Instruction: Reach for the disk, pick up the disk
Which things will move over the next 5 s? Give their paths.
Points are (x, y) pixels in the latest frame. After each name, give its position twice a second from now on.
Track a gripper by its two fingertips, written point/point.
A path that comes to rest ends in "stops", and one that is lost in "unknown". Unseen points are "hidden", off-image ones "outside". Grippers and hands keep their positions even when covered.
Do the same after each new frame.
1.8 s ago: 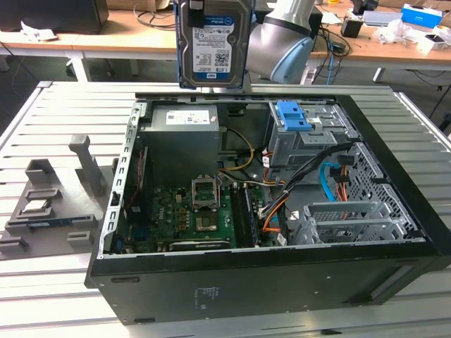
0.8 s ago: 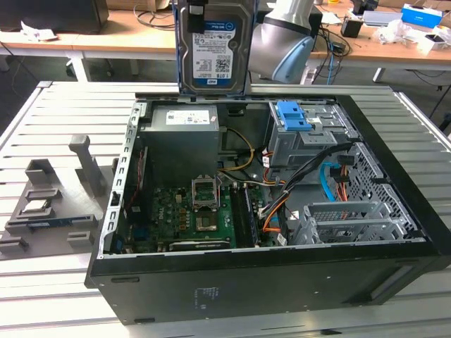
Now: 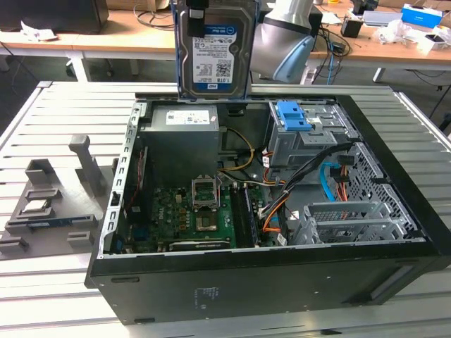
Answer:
hard disk in blue caddy: (216, 47) (216, 51) (216, 55) (217, 59) (217, 63) (218, 67) (219, 72) (219, 76) (220, 84) (221, 89) (222, 95)
gripper: (191, 30)/(190, 38) (190, 35)/(190, 44) (191, 38)/(190, 47) (191, 42)/(190, 52) (191, 45)/(190, 56) (190, 50)/(190, 61) (190, 53)/(190, 65) (191, 58)/(190, 70) (190, 65)/(190, 77) (190, 70)/(190, 83) (190, 76)/(190, 90)

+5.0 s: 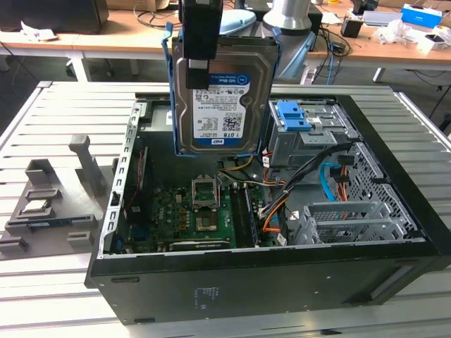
hard disk in blue caddy: (222, 95) (223, 101) (224, 109) (225, 119) (227, 129) (228, 139) (229, 149) (237, 155) (255, 156) (272, 157) (290, 157)
gripper: (190, 76)/(190, 90) (190, 81)/(190, 96) (190, 88)/(190, 103) (190, 95)/(190, 112) (190, 108)/(190, 127) (190, 118)/(190, 138) (190, 129)/(190, 151) (194, 134)/(195, 157) (219, 134)/(221, 157) (239, 136)/(243, 158) (251, 137)/(255, 160)

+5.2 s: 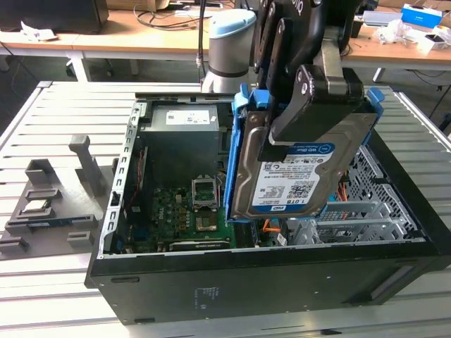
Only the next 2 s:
hard disk in blue caddy: (297, 158) (316, 158) (338, 159) (355, 160) (368, 161)
gripper: (256, 137)/(261, 160) (277, 138)/(283, 160) (301, 139)/(310, 161) (318, 143)/(327, 164) (336, 141)/(346, 161)

